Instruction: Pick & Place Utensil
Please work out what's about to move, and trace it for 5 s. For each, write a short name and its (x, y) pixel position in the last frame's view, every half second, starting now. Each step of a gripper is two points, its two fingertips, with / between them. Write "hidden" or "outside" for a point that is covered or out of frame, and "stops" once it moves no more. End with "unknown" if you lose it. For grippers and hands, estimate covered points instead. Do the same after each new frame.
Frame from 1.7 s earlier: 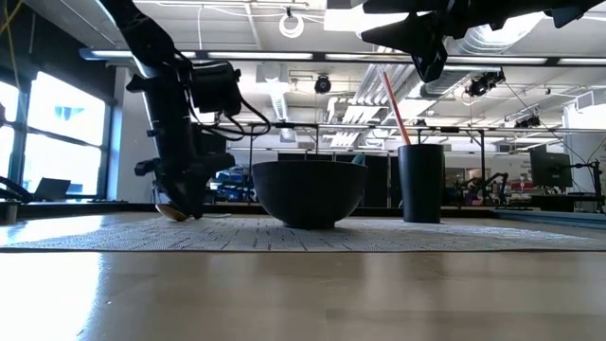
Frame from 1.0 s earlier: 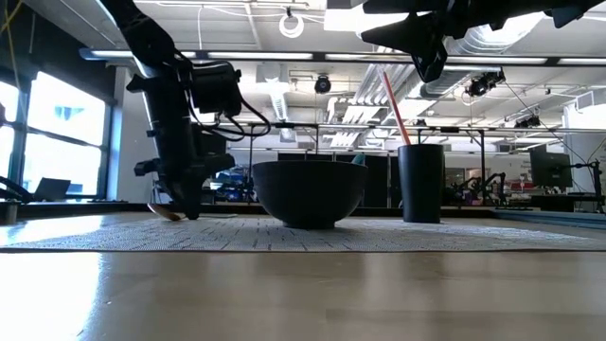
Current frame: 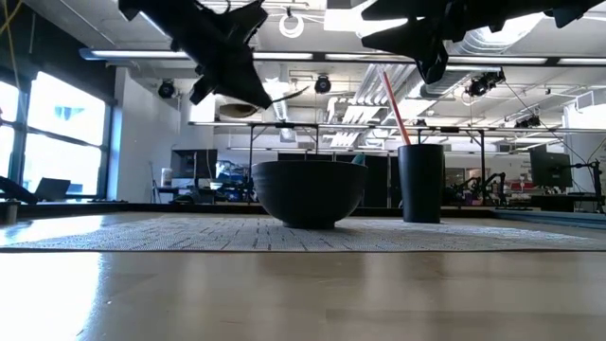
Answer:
spoon with green handle: (259, 103) (276, 128) (294, 152) (312, 176) (315, 183) stops
robot's left gripper: (269, 106)/(270, 106) (322, 125)/(323, 125) (325, 159)/(326, 158) (318, 175)/(318, 175) (322, 182)/(324, 182) (305, 139)/(315, 134) (200, 141)/(209, 143) (166, 202)/(175, 204) (166, 212)/(175, 212) (175, 218)/(185, 220) (179, 213)/(190, 215)
robot's right gripper: (363, 18)/(363, 40) (364, 15)/(363, 38) (365, 13)/(363, 37) (365, 14)/(364, 38) (366, 16)/(364, 39) (367, 20)/(366, 44) (422, 128)/(420, 139) (453, 171)/(455, 173) (445, 166)/(448, 168) (444, 165)/(447, 167) (439, 161)/(443, 164)

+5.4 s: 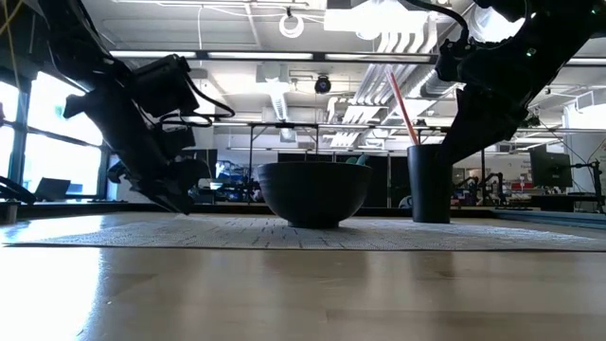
robot's left gripper: (179, 209)/(189, 212) (181, 216)/(191, 219) (181, 209)/(191, 211) (200, 164)/(210, 162) (218, 99)/(221, 90) (213, 55)/(208, 43) (191, 57)/(185, 47) (166, 47)/(158, 35) (164, 50)/(155, 38) stops
robot's right gripper: (437, 159)/(441, 163) (436, 159)/(440, 163) (428, 151)/(431, 156) (396, 113)/(398, 121) (383, 89)/(384, 99) (382, 68)/(380, 72) (390, 71)/(389, 72) (434, 29)/(434, 29) (452, 24)/(452, 24) (454, 23)/(454, 24) (465, 43)/(465, 43)

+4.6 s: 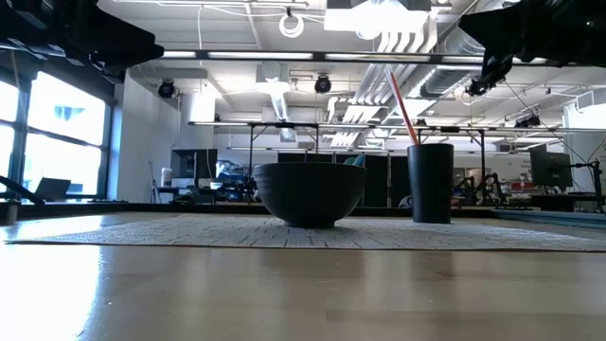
robot's left gripper: (164, 50)/(155, 40) (164, 50)/(155, 40) (163, 49)/(154, 39) (165, 69)/(154, 61) (153, 65)/(141, 56) (156, 86)/(147, 80) stops
robot's right gripper: (458, 23)/(458, 23) (469, 43)/(469, 43) (467, 67)/(467, 67) (468, 74)/(467, 74) stops

